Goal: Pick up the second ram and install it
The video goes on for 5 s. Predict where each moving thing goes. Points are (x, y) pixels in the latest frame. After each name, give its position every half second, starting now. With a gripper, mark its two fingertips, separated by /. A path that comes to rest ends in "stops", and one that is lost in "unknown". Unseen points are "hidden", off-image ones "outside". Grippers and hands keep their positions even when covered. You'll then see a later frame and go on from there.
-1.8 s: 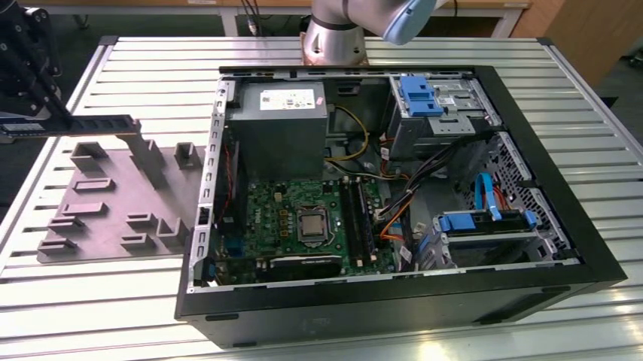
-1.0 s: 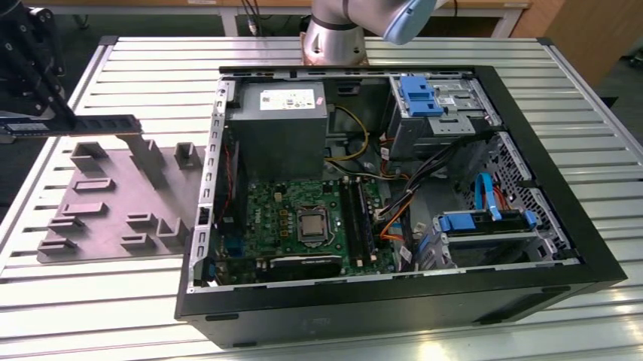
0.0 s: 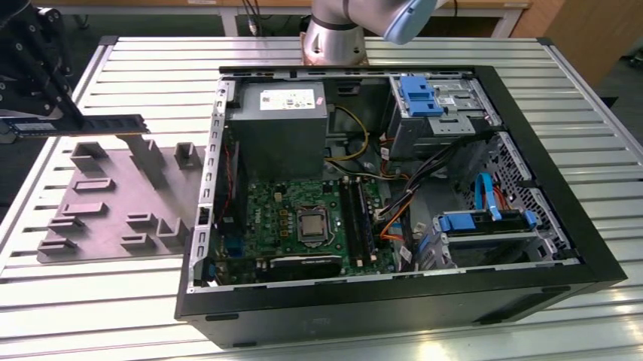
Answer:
dark blue RAM stick: (76, 125) (79, 125) (83, 125) (86, 125) (89, 125) (93, 125) (96, 125) (100, 125) (104, 124) (108, 124) (114, 124)
gripper: (75, 128)/(74, 131) (80, 128)/(79, 131) (83, 128)/(82, 131) (86, 128)/(85, 131) (89, 128)/(88, 131) (92, 128)/(90, 131) (94, 128)/(93, 131) (98, 128)/(97, 130) (103, 128)/(102, 130) (108, 127)/(107, 130) (113, 127)/(112, 130)

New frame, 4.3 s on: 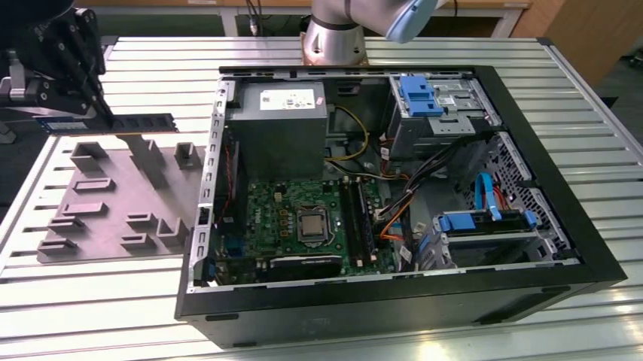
dark blue RAM stick: (106, 124) (112, 124) (117, 124) (122, 124) (127, 124) (131, 124) (136, 124) (140, 123) (145, 123) (149, 123) (153, 123)
gripper: (106, 127)/(105, 130) (111, 127)/(110, 130) (116, 127)/(115, 130) (121, 127)/(120, 130) (125, 127)/(124, 130) (130, 127)/(129, 129) (134, 127)/(133, 129) (138, 127)/(137, 129) (142, 126)/(142, 129) (147, 126)/(146, 129) (151, 126)/(151, 129)

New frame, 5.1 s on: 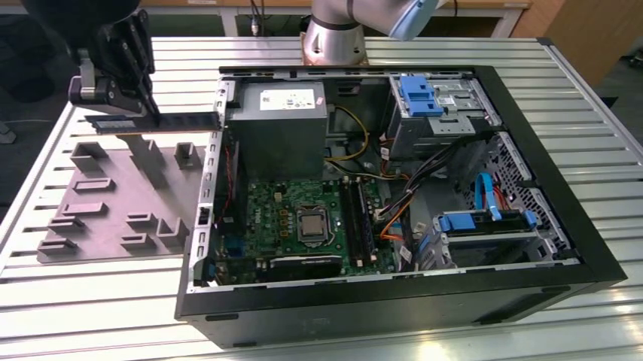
dark blue RAM stick: (154, 123) (159, 123) (165, 123) (170, 123) (176, 122) (181, 122) (186, 121) (192, 121) (198, 121) (202, 121) (207, 121)
gripper: (153, 126)/(152, 129) (158, 126)/(157, 129) (164, 126)/(163, 128) (169, 126)/(169, 128) (175, 126)/(174, 128) (180, 125)/(179, 128) (185, 125)/(184, 128) (190, 125)/(190, 128) (195, 125)/(195, 127) (200, 125)/(200, 127) (205, 125)/(205, 127)

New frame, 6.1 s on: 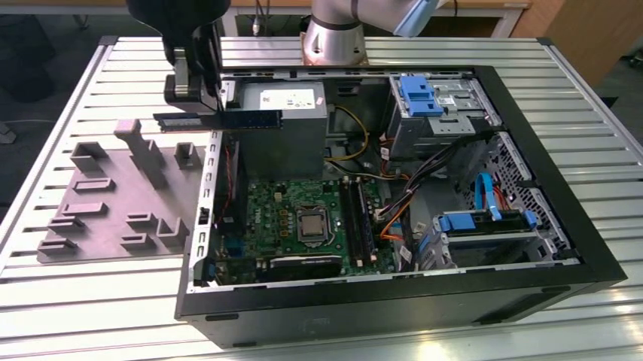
dark blue RAM stick: (218, 120) (224, 120) (231, 120) (240, 120) (249, 119) (262, 119) (275, 118) (291, 117) (308, 116) (326, 116) (342, 115)
gripper: (216, 124)/(216, 127) (221, 124)/(221, 127) (227, 124)/(226, 126) (236, 124)/(235, 126) (246, 123)/(246, 126) (258, 122)/(258, 125) (272, 121)/(272, 124) (287, 121)/(288, 123) (303, 120)/(303, 122) (318, 119)/(318, 122) (334, 119)/(334, 121)

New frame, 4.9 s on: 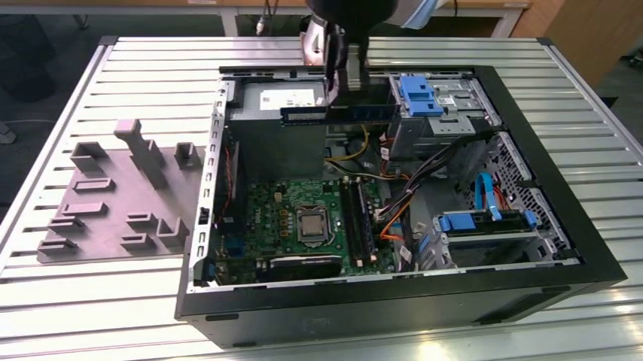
dark blue RAM stick: (340, 115) (354, 114) (364, 114) (369, 114) (372, 114) stops
gripper: (331, 119)/(331, 121) (346, 118)/(347, 121) (361, 118)/(361, 120) (364, 118)/(364, 120) stops

